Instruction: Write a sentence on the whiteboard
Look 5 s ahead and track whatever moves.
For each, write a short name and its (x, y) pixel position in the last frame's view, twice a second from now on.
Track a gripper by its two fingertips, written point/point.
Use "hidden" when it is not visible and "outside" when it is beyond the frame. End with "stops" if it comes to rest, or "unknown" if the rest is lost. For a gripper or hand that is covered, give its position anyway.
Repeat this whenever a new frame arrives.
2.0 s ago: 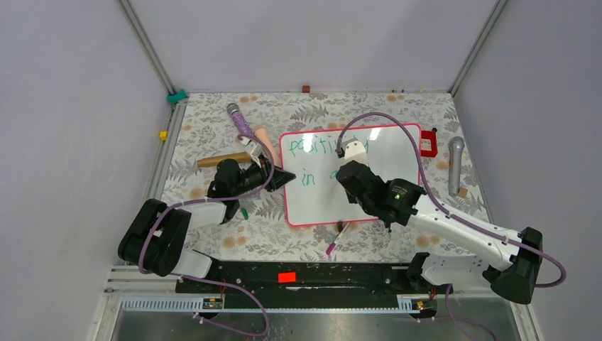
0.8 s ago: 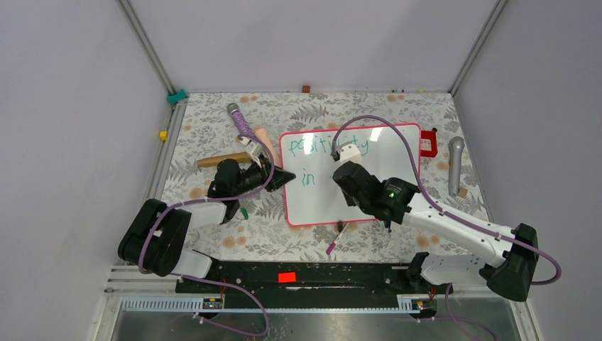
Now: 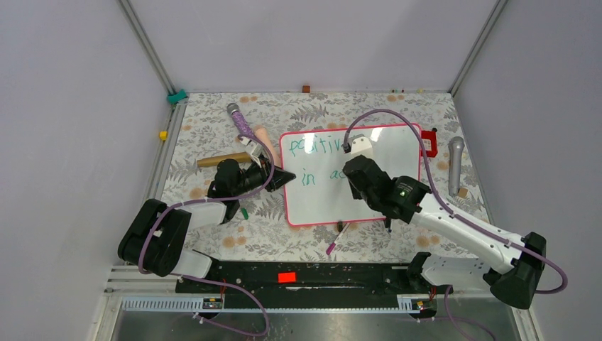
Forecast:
robot's right gripper: (356, 180)/(358, 179) (357, 179)/(359, 179) (359, 178)/(361, 177) (357, 174)/(359, 173) (356, 174)/(358, 173) (356, 185)/(358, 184) (359, 186)/(361, 186) (364, 175)/(366, 174) (363, 173)/(364, 173) (368, 172)/(369, 172) (364, 179)/(366, 179)

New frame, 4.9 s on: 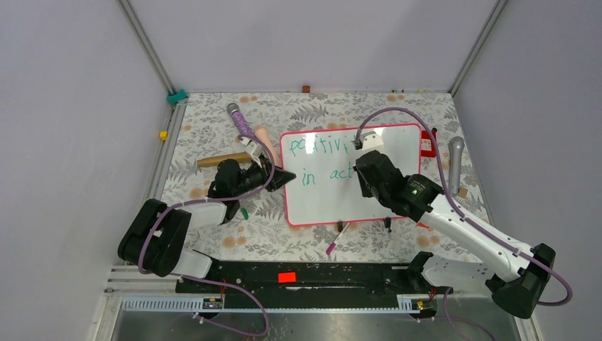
white marker with green ink: (362, 172) (360, 173) (362, 176) (365, 176) (366, 173) (366, 173) hidden hidden (371, 170) (377, 170) (376, 170)
robot's right gripper: (365, 179)/(366, 178) (363, 180)/(365, 180) (363, 188)/(365, 187) (367, 183)/(369, 182) (371, 180)/(373, 180) (369, 183)/(371, 183) (375, 184)/(377, 184) (374, 181)/(376, 180) (368, 180)/(370, 179) (378, 175)/(380, 175) (381, 178)/(383, 177)

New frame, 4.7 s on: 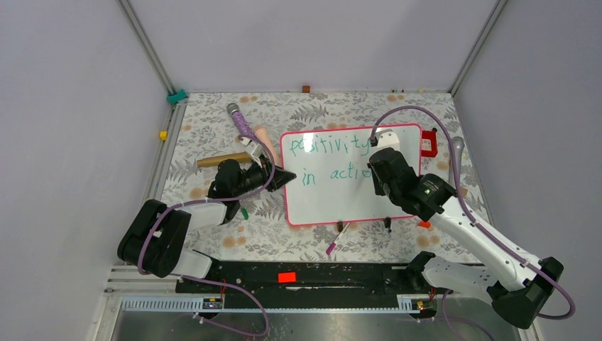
white marker with green ink: (376, 170) (376, 170) (375, 173) (375, 173) (375, 170) (378, 169) (380, 171) (386, 173) (384, 171) (391, 172) (400, 174)
robot's left gripper: (292, 172)/(294, 173) (292, 172)/(294, 173) (292, 172)/(294, 173) (292, 172)/(294, 173) (292, 172)/(294, 173) (292, 172)/(294, 173) (292, 172)/(294, 173) (292, 172)/(294, 173) (292, 172)/(294, 173) (291, 171)/(294, 173) (237, 163)/(258, 159)
robot's right gripper: (380, 177)/(382, 177) (381, 178)/(383, 177) (380, 183)/(381, 183) (379, 183)/(381, 183) (381, 180)/(383, 179) (385, 177)/(387, 176) (384, 181)/(386, 181) (391, 182)/(393, 182) (391, 182)/(393, 181) (395, 180)/(397, 180) (400, 176)/(402, 176)

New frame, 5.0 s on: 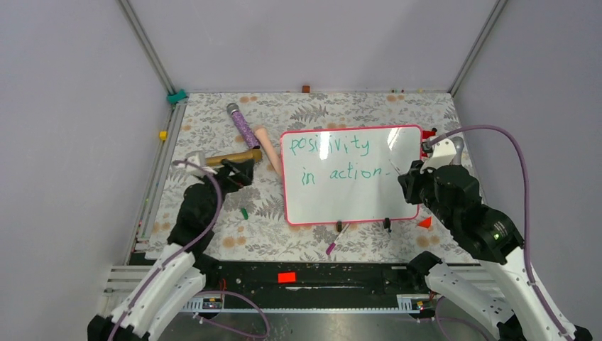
white marker with green ink: (401, 174) (399, 177) (398, 179) (386, 183) (353, 188) (298, 195) (278, 196) stops
green marker cap: (245, 214) (245, 214) (245, 214) (245, 215) (247, 209) (252, 192) (253, 187) stops
robot's left gripper: (232, 166)/(252, 159) (218, 201)/(233, 187) (228, 212)/(241, 204) (239, 214)/(244, 210) (243, 199)/(243, 198) (247, 184)/(247, 183) stops
robot's right gripper: (400, 176)/(402, 176) (400, 181)/(402, 181) (401, 184)/(403, 183) (398, 186)/(400, 186) (349, 197)/(350, 196) (292, 207)/(293, 206) (279, 198)/(280, 197) (279, 199)/(280, 198) (280, 202)/(281, 201) (279, 203)/(280, 202) (284, 201)/(285, 200)

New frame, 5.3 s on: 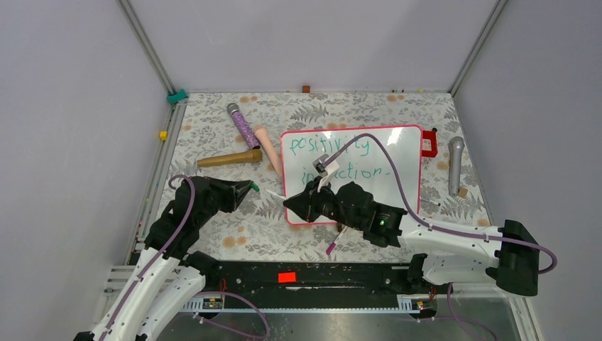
white marker with green ink: (281, 197) (278, 197) (275, 198) (275, 198) (273, 197) (269, 194) (260, 185) (256, 181) (274, 208) stops
green marker cap: (255, 187) (255, 187) (256, 187) (256, 188) (256, 188) (256, 185) (246, 173) (244, 175) hidden hidden (281, 190)
robot's left gripper: (250, 184)/(250, 183) (250, 184)/(250, 183) (251, 184)/(251, 183) (251, 185)/(251, 184) (251, 185)/(251, 185) (252, 184)/(252, 184) (244, 173)/(244, 173) (247, 179)/(247, 178) (257, 196)/(257, 196) (235, 204)/(253, 187) (227, 191)/(251, 186)
robot's right gripper: (285, 201)/(286, 200) (283, 203)/(285, 202) (281, 204)/(282, 203) (280, 203)/(281, 202) (279, 202)/(280, 201) (275, 199)/(276, 199) (257, 183)/(258, 183) (256, 184)/(257, 183) (258, 195)/(279, 183) (260, 195)/(280, 181) (365, 188)/(391, 183)

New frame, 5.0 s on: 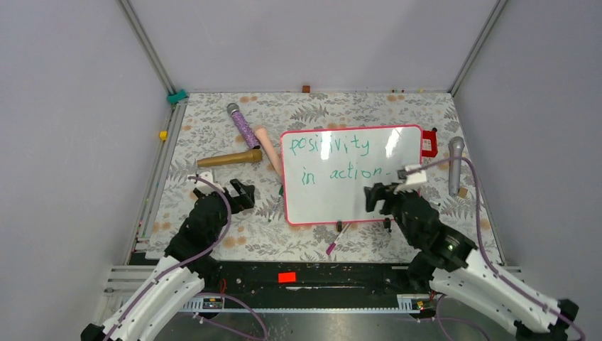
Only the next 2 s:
pink-framed whiteboard: (352, 175) (348, 171) (338, 171) stops
robot's left gripper: (227, 191)/(252, 186) (208, 180)/(236, 177) (203, 170)/(230, 166) (203, 163)/(230, 159) (204, 164)/(231, 161)
robot's right gripper: (364, 187)/(390, 183) (397, 182)/(422, 185) (395, 167)/(418, 169) (396, 160)/(422, 165) (397, 161)/(423, 166)

